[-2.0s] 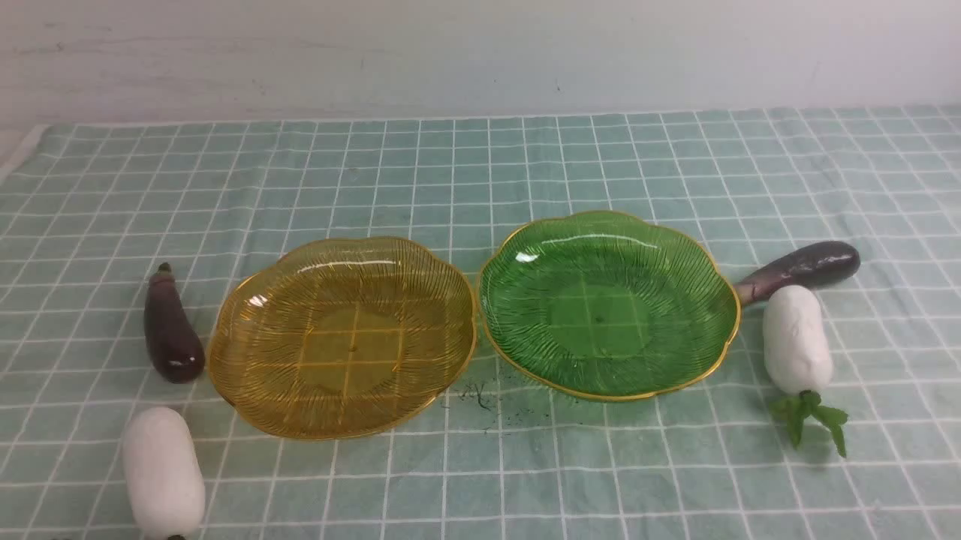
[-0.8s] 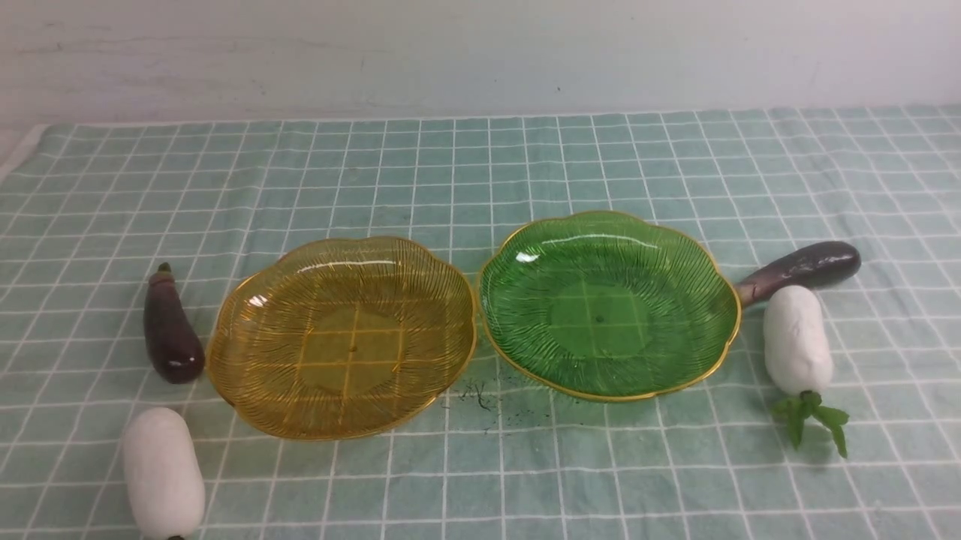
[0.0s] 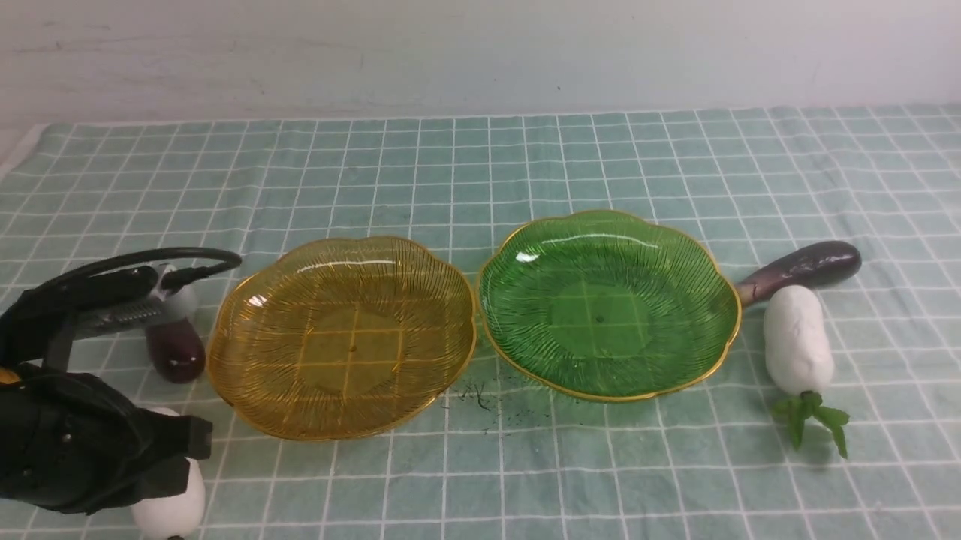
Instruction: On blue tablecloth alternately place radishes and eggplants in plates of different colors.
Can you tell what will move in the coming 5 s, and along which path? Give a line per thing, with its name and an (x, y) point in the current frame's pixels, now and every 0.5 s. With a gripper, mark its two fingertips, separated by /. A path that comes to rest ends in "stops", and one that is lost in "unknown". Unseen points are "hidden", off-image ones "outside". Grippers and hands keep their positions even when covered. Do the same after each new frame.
white radish with green leaves: (165, 482) (165, 482) (160, 485) (175, 459) (234, 385) (285, 328) (305, 337) (317, 334) (317, 334) (308, 339) (308, 339)
white radish with green leaves: (800, 357) (800, 357) (800, 357) (800, 357) (800, 357) (804, 334) (821, 220) (524, 242) (399, 301) (377, 326) (395, 318)
robot's left gripper: (180, 477)/(180, 477) (107, 468)/(130, 465) (112, 462)/(204, 443) (113, 479)/(176, 468) (229, 272)/(284, 266) (261, 318)/(329, 309) (206, 227)/(214, 227) (92, 280)/(95, 278) (102, 290)/(131, 277) (110, 332)/(171, 301) (141, 355)/(175, 337)
robot's right gripper: outside outside (880, 300)/(880, 300) (900, 291)/(900, 291) (842, 305)/(874, 308) (774, 348)/(837, 359) (780, 218)/(829, 231) (441, 254)/(485, 253) (367, 292)/(417, 286) (433, 176)/(488, 168) (629, 14)/(690, 6)

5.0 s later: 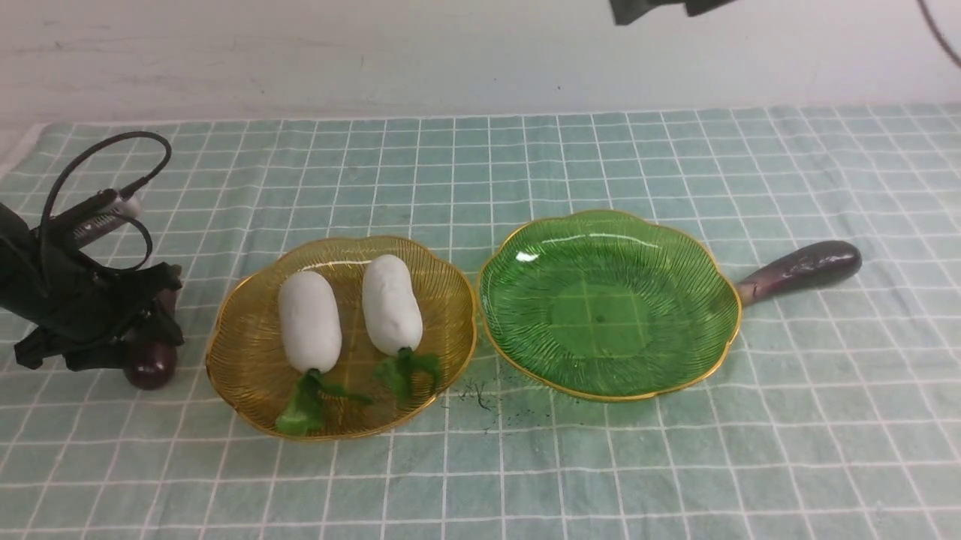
plump purple eggplant: (155, 333) (263, 139) (539, 232) (554, 311) stops
slender purple eggplant: (799, 272) (799, 272) (799, 272) (799, 270) (799, 234) (745, 212) (632, 269) (608, 300) stops
robot's left gripper: (141, 355)/(175, 337) (236, 170)/(273, 162) (533, 268)/(570, 269) (525, 303)/(577, 305) (511, 227)/(514, 227) (345, 82)/(345, 82) (286, 117)/(286, 117) (188, 257)/(188, 257) (157, 355)/(157, 355) (153, 366)/(153, 366) (90, 384)/(90, 384)
robot's right gripper: (629, 14)/(690, 6) (859, 126)/(921, 142) (794, 245)/(841, 272) (784, 260)/(826, 292) (785, 260)/(814, 281) (711, 185)/(743, 199) (628, 236)/(678, 247) (770, 161)/(804, 161) outside outside outside

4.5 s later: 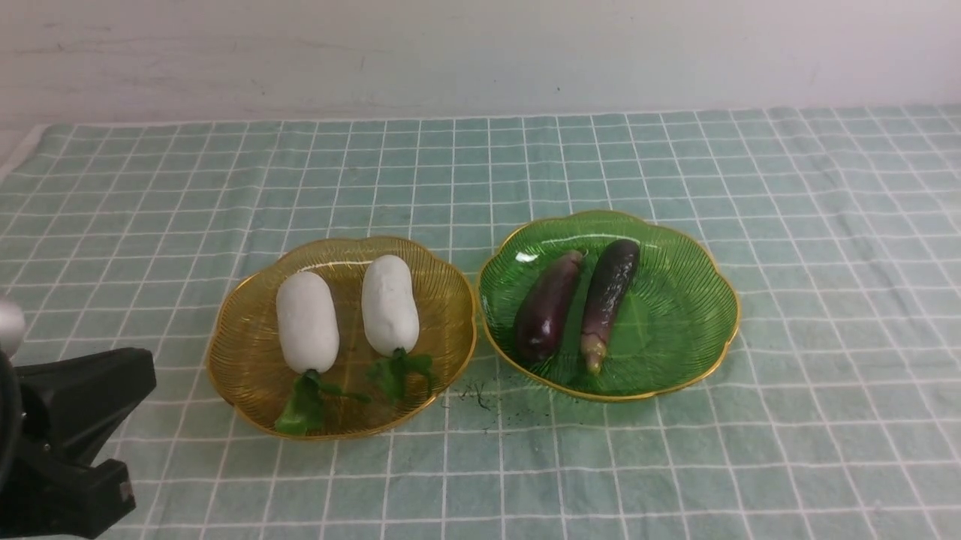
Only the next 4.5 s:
robot's left gripper: (153, 366)/(153, 366) (90, 384)/(90, 384) (70, 385)/(70, 385) outside outside stops

